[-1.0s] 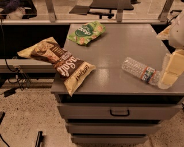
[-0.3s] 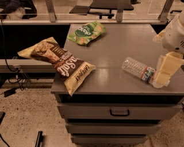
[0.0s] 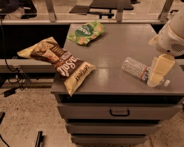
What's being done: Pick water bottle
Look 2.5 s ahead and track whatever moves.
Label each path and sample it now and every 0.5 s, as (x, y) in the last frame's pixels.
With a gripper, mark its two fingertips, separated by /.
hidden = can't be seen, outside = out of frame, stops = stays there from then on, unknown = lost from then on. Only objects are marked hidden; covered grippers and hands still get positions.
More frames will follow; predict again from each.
clear plastic water bottle: (144, 72) (144, 72) (145, 74) (146, 75) (150, 71) (154, 67)
robot gripper: (151, 85)/(150, 44) (148, 88)/(147, 52) (145, 88)/(145, 63) (144, 85)/(145, 69) (147, 81)/(148, 65) (150, 76)/(151, 61)

